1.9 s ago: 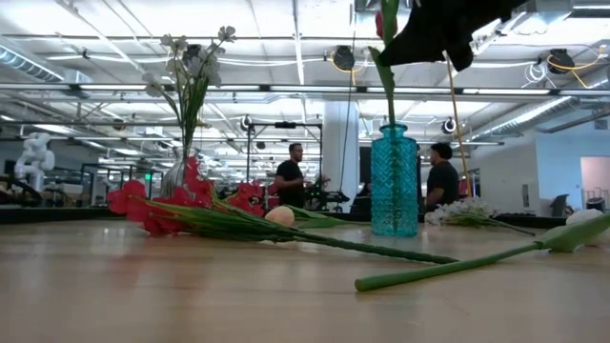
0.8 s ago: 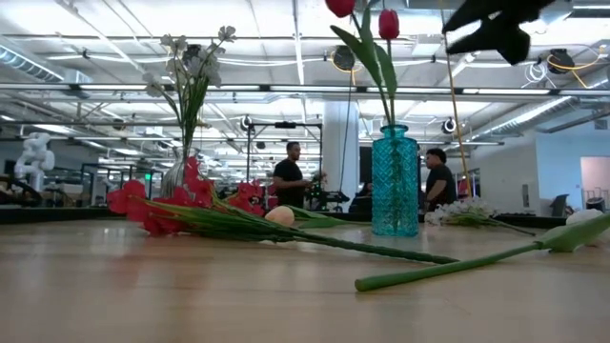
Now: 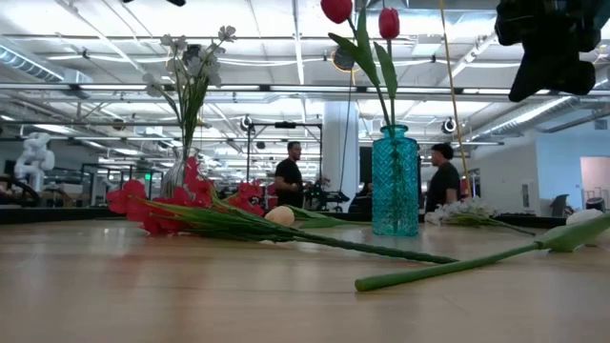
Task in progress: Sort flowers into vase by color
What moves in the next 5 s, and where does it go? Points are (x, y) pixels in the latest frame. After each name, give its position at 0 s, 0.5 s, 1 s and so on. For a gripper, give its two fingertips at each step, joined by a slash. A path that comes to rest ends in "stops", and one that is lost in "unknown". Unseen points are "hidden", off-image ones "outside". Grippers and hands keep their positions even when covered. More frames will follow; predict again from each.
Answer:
white flower bunch: (472, 215) (472, 215) (472, 215) (472, 215) (472, 215) (472, 215) (473, 211) (474, 112) hidden hidden hidden
robot's left gripper: (181, 4)/outside (163, 17)/(162, 9) (152, 32)/(151, 25) (134, 61)/(134, 55) (142, 57)/(143, 49) (144, 57)/(145, 50) (150, 53)/(150, 46) (169, 48)/(171, 41) outside outside outside
robot's right gripper: (511, 101)/(511, 102) (497, 100)/(497, 100) (473, 90)/(473, 91) (460, 130)/(460, 130) (492, 178)/(494, 178) (479, 212)/(496, 211) (491, 243)/(503, 242) (475, 141)/(475, 141) outside outside outside

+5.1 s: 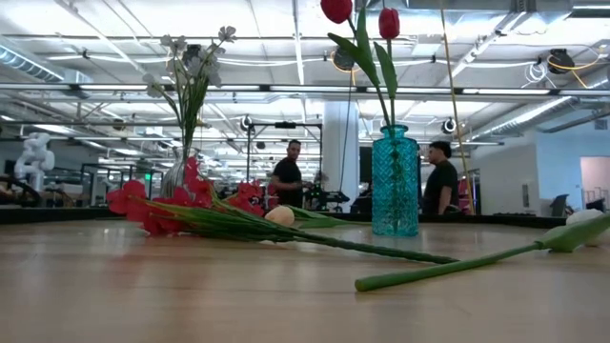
white flower bunch: hidden hidden hidden hidden hidden (188, 4) (161, 24) (174, 51) (183, 69) (179, 86) (176, 95)
robot's left gripper: outside outside outside outside outside outside (169, 38)/(169, 37) (182, 66)/(182, 66) (190, 79)/(190, 79) (184, 114)/(185, 113) (183, 119)/(184, 116)

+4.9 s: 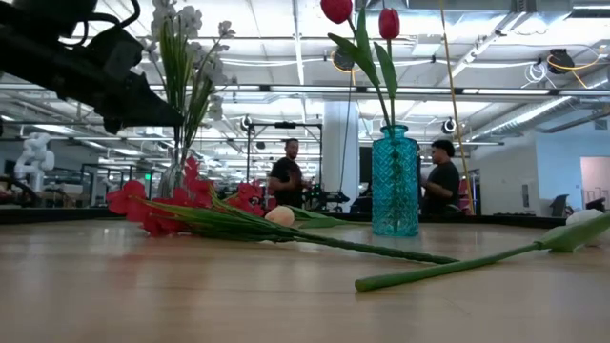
robot's left gripper: (183, 118)/(184, 116) (183, 120)/(184, 115) (181, 120)/(184, 110) (167, 109)/(167, 102) (144, 91)/(143, 80) (136, 96)/(146, 86) (125, 118)/(142, 112) (137, 157)/(155, 152) (128, 187)/(146, 184) (166, 174)/(181, 169) (172, 187)/(172, 187)

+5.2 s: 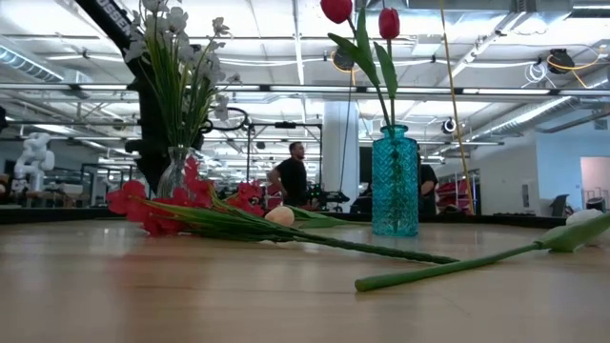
red flower bunch: (219, 202) (217, 201) (216, 201) (213, 177) (211, 116) (217, 47) (232, 6) hidden hidden hidden hidden
robot's left gripper: (166, 192)/(159, 192) (161, 211)/(152, 210) (157, 219)/(156, 219) (157, 193)/(157, 193) (175, 128)/(175, 128) (195, 66)/(195, 66) outside outside outside outside outside
robot's right gripper: outside outside outside outside outside (444, 6)/(444, 6) (479, 33)/(479, 33) (518, 37)/(518, 37) (533, 36)/(533, 36) outside outside

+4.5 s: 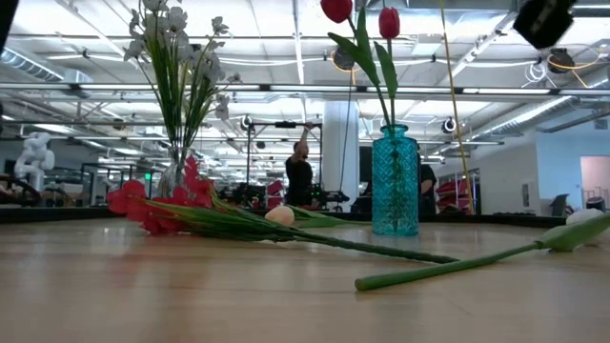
red flower bunch: hidden hidden hidden hidden hidden hidden (463, 8) (437, 17) (403, 29) (384, 44) (385, 65)
robot's right gripper: outside outside outside outside outside outside outside (425, 8)/(425, 8) (384, 51)/(384, 52) (377, 83)/(377, 83) (383, 108)/(385, 109)

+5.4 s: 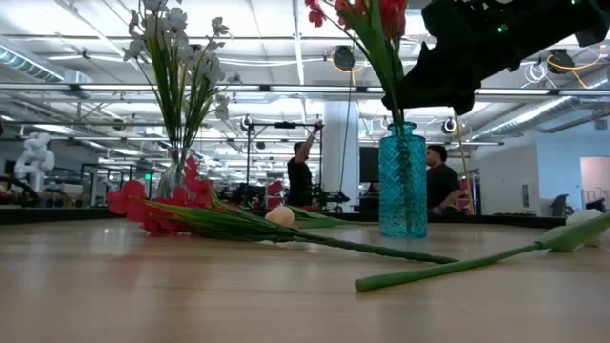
red flower bunch: (386, 81) (389, 86) (391, 91) stops
robot's left gripper: outside outside outside outside outside outside outside outside outside outside (241, 14)/(243, 4)
robot's right gripper: (382, 105)/(384, 107) (386, 87)/(388, 92) (393, 80)/(395, 91) (413, 71)/(414, 82) (450, 68)/(448, 82) (501, 109)/(502, 118) (517, 124)/(518, 128) (520, 124)/(521, 129) (551, 143)/(551, 143) (584, 161)/(584, 161) outside

